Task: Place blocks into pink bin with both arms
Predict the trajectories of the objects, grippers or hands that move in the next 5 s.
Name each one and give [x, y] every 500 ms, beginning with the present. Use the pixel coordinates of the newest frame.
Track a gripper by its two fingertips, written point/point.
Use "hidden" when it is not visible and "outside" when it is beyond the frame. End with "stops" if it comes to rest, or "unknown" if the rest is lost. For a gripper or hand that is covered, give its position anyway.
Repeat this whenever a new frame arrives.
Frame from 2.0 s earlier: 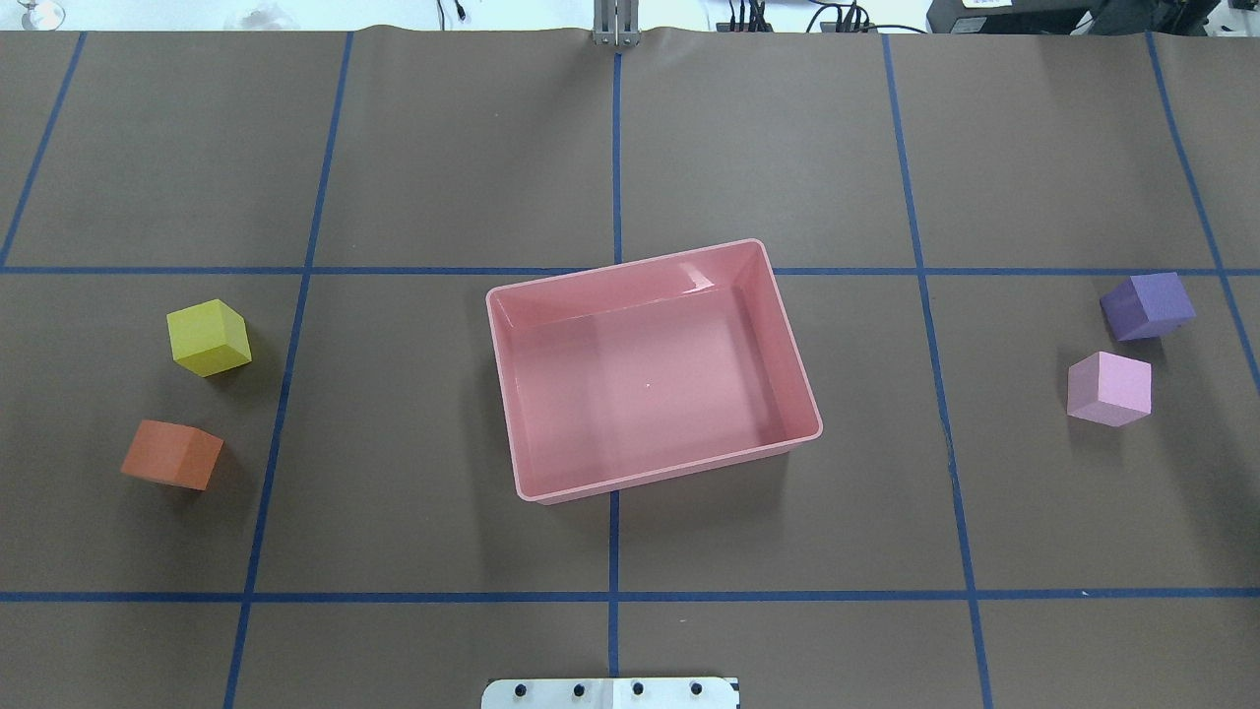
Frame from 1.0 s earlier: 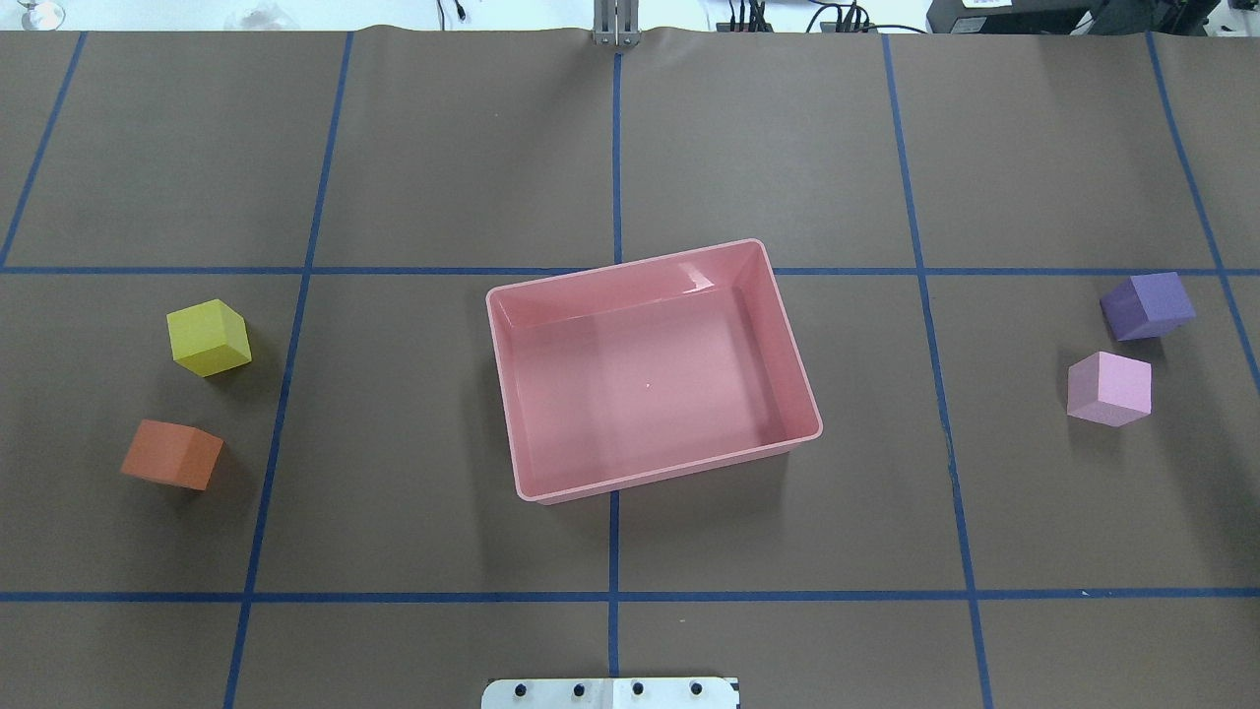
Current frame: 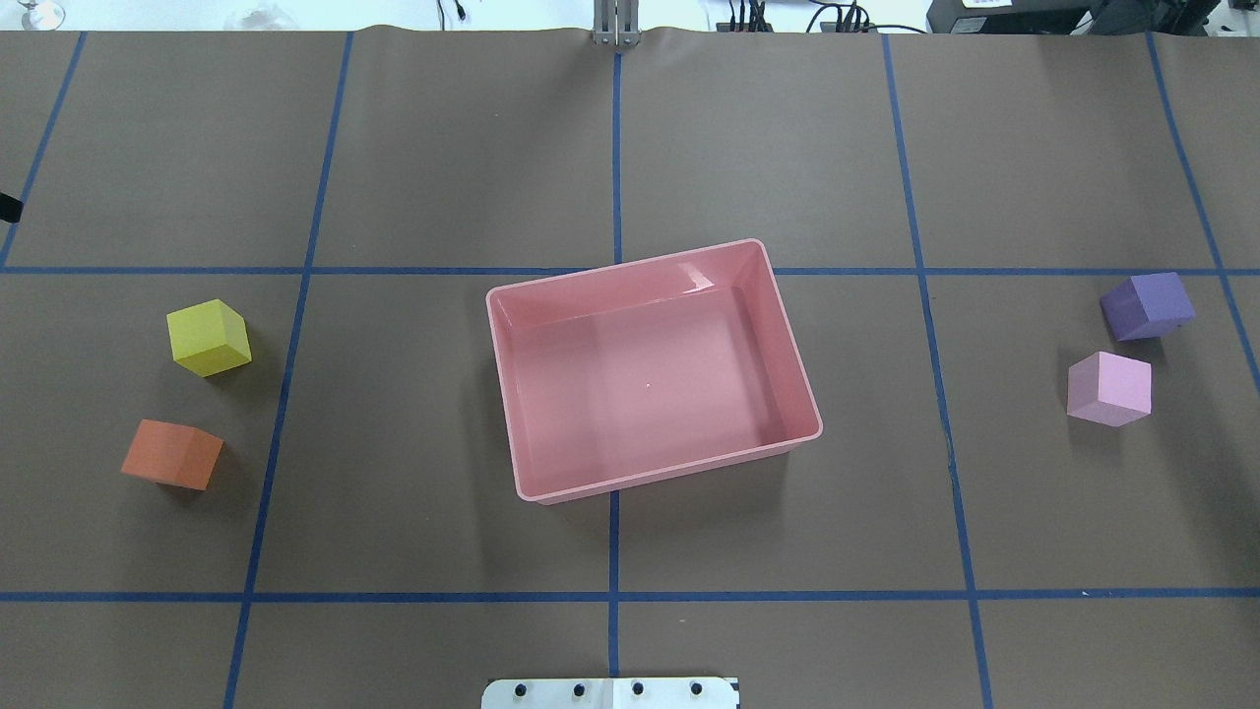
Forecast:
orange block: [173, 455] [173, 455] [173, 455] [173, 455] [173, 455] [170, 454] [169, 453] [152, 440] [127, 409] [216, 327] [324, 267]
robot's left gripper: outside/[19, 220] [78, 340]/[156, 339] [129, 405]/[209, 413] [127, 425]/[207, 437] [114, 432]/[193, 445] [118, 434]/[194, 447] [131, 444]/[202, 456] [140, 451]/[190, 459] [102, 410]/[153, 411] [189, 329]/[245, 322] [303, 264]/[363, 245]
robot's right gripper: outside outside outside outside outside outside outside outside [1258, 208]/outside [1134, 246]/[1213, 259] [1108, 317]/[1185, 328]

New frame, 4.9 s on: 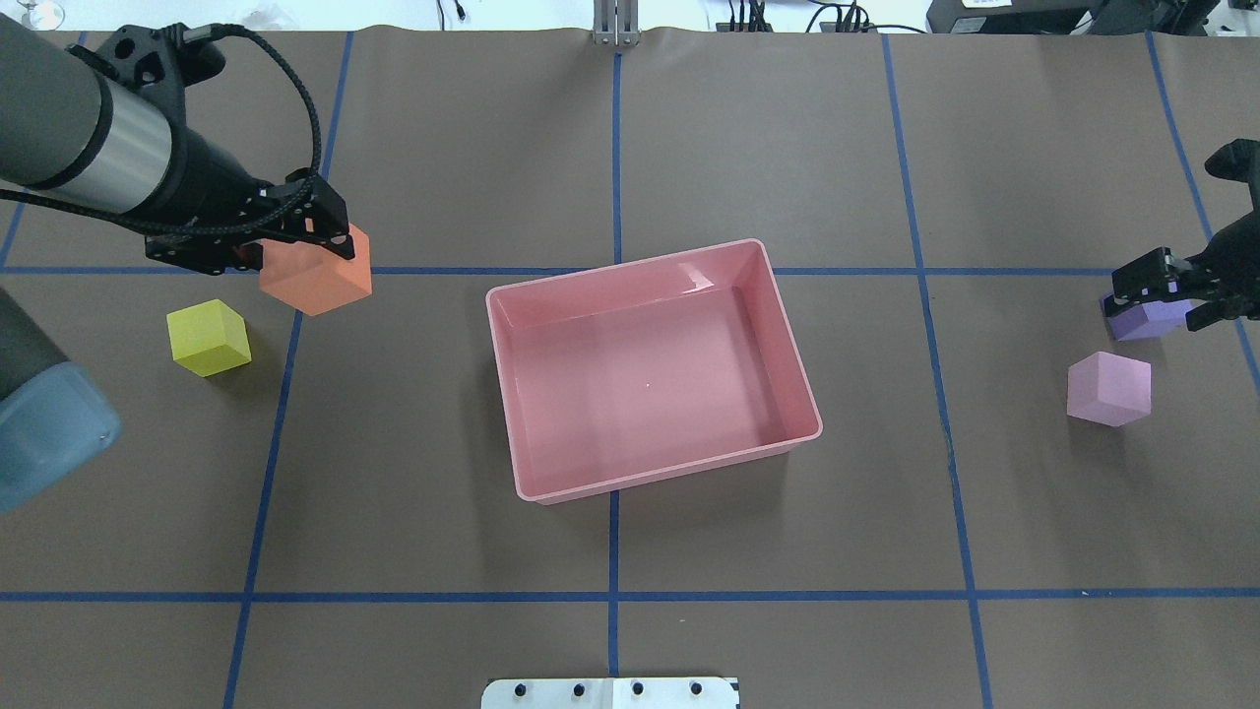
orange block: [315, 268] [400, 261] [430, 262] [461, 258] [535, 310] [615, 369] [602, 372] stops
pink block: [1108, 388] [1108, 388] [1108, 388] [1108, 388] [1110, 390] [1112, 392] [1109, 386] [1114, 349] [1054, 255] [929, 189] [811, 220]
robot's left gripper: [292, 268]/[352, 251] [379, 260]/[439, 239] [403, 263]/[462, 243] [478, 262]/[537, 240] [588, 312]/[644, 291] [604, 341]/[682, 313] [592, 335]/[678, 303] [474, 313]/[564, 287] [265, 291]/[357, 287] [171, 299]/[263, 299] [158, 306]/[244, 303]
robot's right gripper: [1109, 310]/[1185, 322] [1092, 360]/[1169, 368] [1091, 377]/[1168, 384] [1088, 391]/[1164, 398] [1086, 392]/[1161, 399] [1083, 390]/[1159, 396] [1085, 387]/[1134, 391] [1093, 340]/[1137, 345] [1060, 256]/[1100, 266] [913, 184]/[957, 195] [786, 212]/[833, 221]

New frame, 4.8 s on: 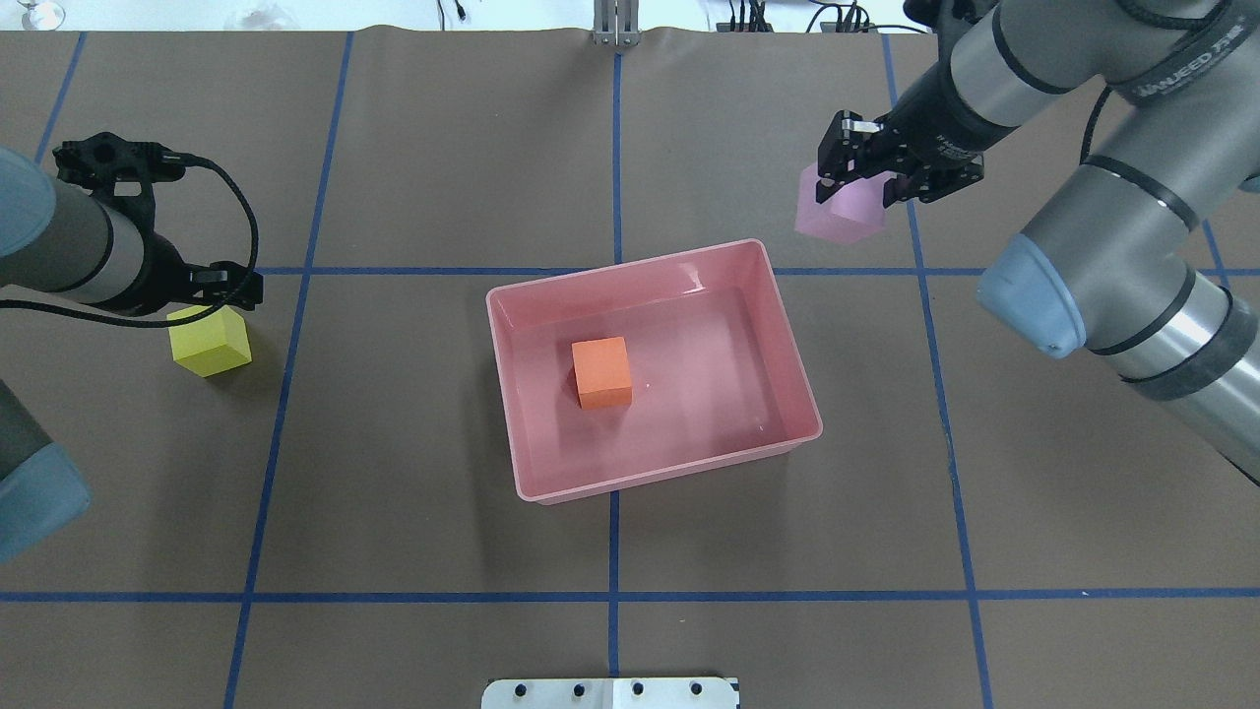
yellow block: [209, 337] [209, 337] [209, 337] [209, 337] [209, 337] [209, 337] [208, 339] [181, 332] [196, 289] [307, 239] [444, 252]
pink block: [841, 203] [762, 248] [718, 274] [684, 294] [685, 301] [695, 312] stops
robot's left gripper: [160, 302]/[249, 301] [157, 310]/[240, 306] [150, 317]/[232, 310] [151, 323]/[231, 313] [156, 332]/[233, 320] [163, 335]/[239, 323] [186, 338]/[236, 331] [150, 330]/[198, 322] [172, 285]/[219, 272] [280, 239]/[326, 217] [427, 254]/[472, 228]
robot's right gripper: [819, 197]/[865, 208] [740, 245]/[786, 252] [674, 287]/[721, 292] [663, 291]/[710, 296] [660, 295]/[709, 300] [642, 289]/[723, 298] [643, 286]/[723, 295] [709, 244]/[788, 258] [872, 210]/[950, 212] [1039, 202]/[1115, 194] [1139, 223]/[1210, 209]

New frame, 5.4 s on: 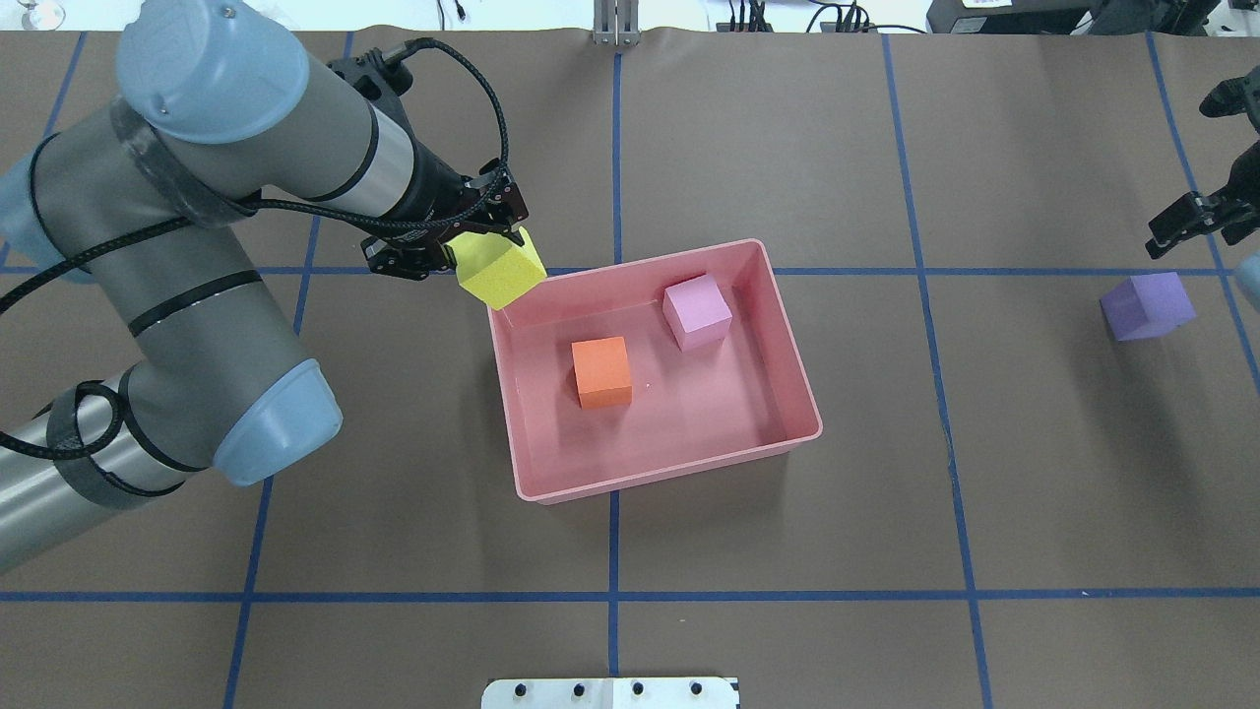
yellow block: [496, 264] [515, 268] [579, 273] [650, 295] [692, 357] [705, 374] stops
purple block: [1148, 305] [1148, 305] [1148, 305] [1148, 305] [1146, 305] [1158, 272] [1116, 220] [1041, 162] [856, 221] [716, 314] [686, 361]
robot's left gripper: [472, 266]/[517, 240] [488, 270]/[533, 245] [541, 263]/[586, 237] [627, 298]/[671, 272] [623, 321]/[698, 280] [622, 315]/[700, 273] [512, 274]/[597, 246] [302, 249]/[392, 250] [102, 219]/[194, 243] [59, 209]/[153, 234] [57, 206]/[151, 232]
robot's right gripper: [1153, 252]/[1223, 238] [1141, 287]/[1208, 274] [1131, 319]/[1197, 305] [1130, 324]/[1195, 309] [1133, 324]/[1184, 311] [1140, 296]/[1180, 286] [1169, 229]/[1206, 229] [1028, 171]/[1068, 183] [814, 224]/[862, 238] [695, 323]/[745, 331] [643, 374]/[694, 379]

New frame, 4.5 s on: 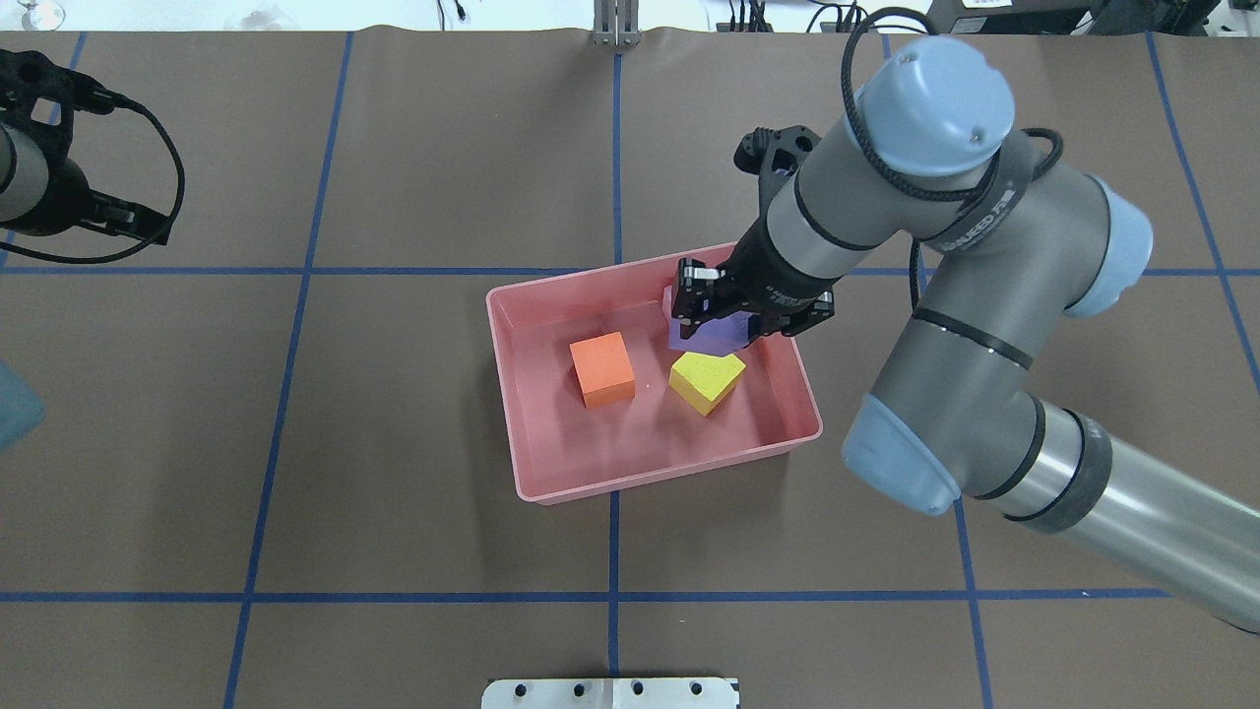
purple block: [709, 319] [685, 363] [662, 406] [664, 421] stops
robot's left gripper: [60, 208]/[154, 234] [56, 206]/[150, 233] [39, 222]/[134, 247] [31, 231]/[126, 255] [15, 244]/[110, 267] outside outside outside outside outside outside
robot's right gripper: [691, 326]/[741, 335] [641, 375]/[692, 380] [605, 377]/[682, 384] [689, 320]/[761, 330] [906, 279]/[973, 282] [1144, 283]/[1215, 269] outside outside outside outside outside

